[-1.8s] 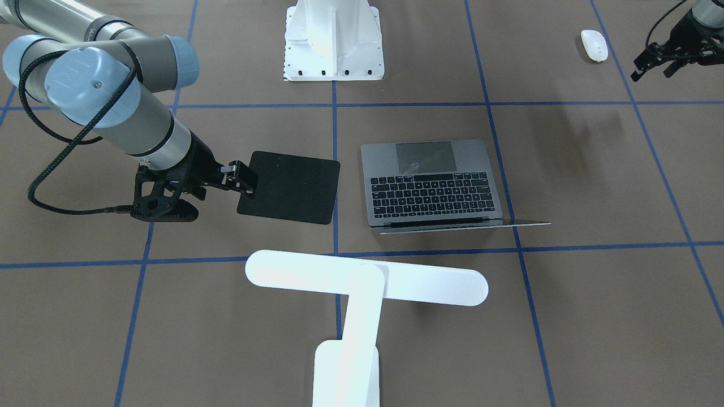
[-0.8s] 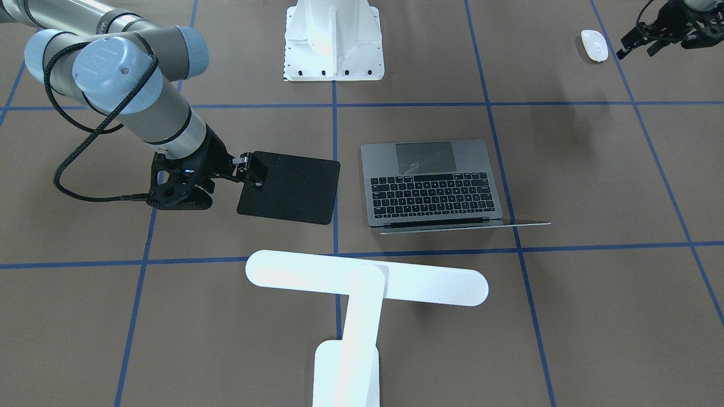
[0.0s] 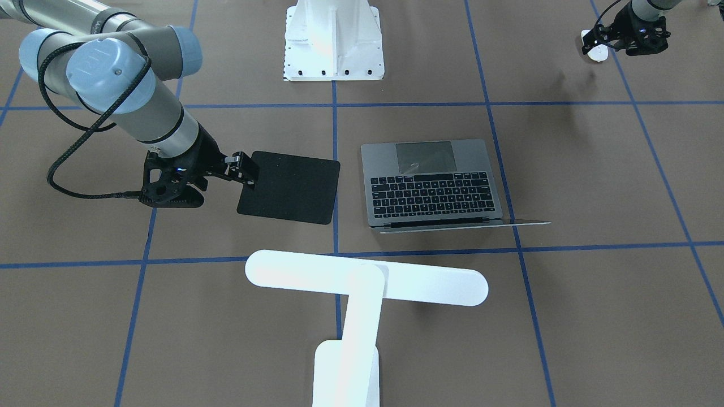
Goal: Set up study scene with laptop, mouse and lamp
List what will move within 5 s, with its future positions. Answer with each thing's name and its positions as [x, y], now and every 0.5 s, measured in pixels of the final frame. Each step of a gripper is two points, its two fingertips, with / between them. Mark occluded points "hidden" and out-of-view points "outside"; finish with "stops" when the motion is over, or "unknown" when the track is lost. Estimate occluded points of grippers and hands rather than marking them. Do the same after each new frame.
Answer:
white computer mouse: [594, 45] [594, 45] [594, 45] [594, 45] [594, 45] [594, 45] [593, 45] [592, 44] [557, 43] [521, 42] [485, 41]
robot's left gripper: [613, 49]/[583, 52] [613, 44]/[582, 45] [615, 42]/[584, 42] [615, 41]/[584, 41] [609, 43]/[579, 42] [609, 42]/[579, 41] [609, 41]/[579, 40] [598, 39]/[578, 39] [594, 36]/[575, 35] [559, 21]/[542, 19] [497, 29]/[479, 29]

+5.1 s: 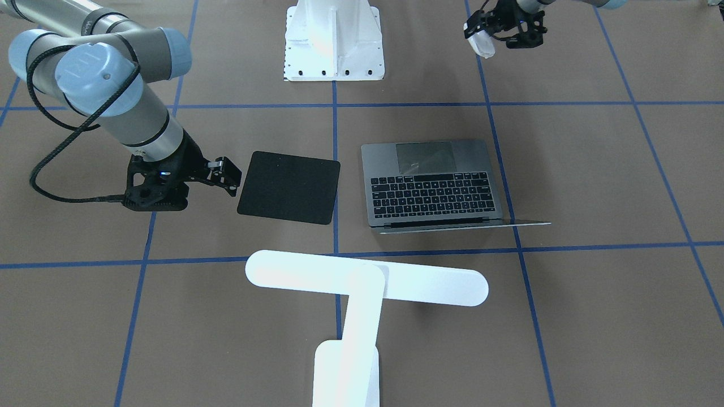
white computer mouse: [480, 41] [407, 64] [351, 101] [306, 147] [300, 163] [299, 174] [299, 177] [299, 180] stops
robot's left gripper: [484, 34]/[467, 35] [405, 60]/[384, 63] [349, 88]/[327, 92] [312, 140]/[287, 144] [301, 166]/[275, 169] [310, 169]/[284, 171] [308, 172]/[283, 175] [311, 175]/[286, 178] [311, 173]/[284, 177] [315, 171]/[277, 176] [342, 162]/[302, 167]
robot's right gripper: [232, 193]/[188, 194] [161, 209]/[114, 211] [71, 198]/[22, 200] outside outside outside outside outside outside outside outside

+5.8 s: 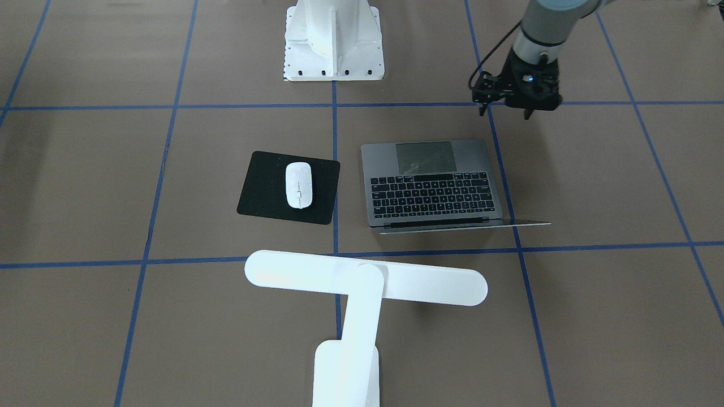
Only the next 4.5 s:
robot's left gripper: [519, 119]/[478, 115] [679, 137]/[636, 130] outside outside outside outside stops

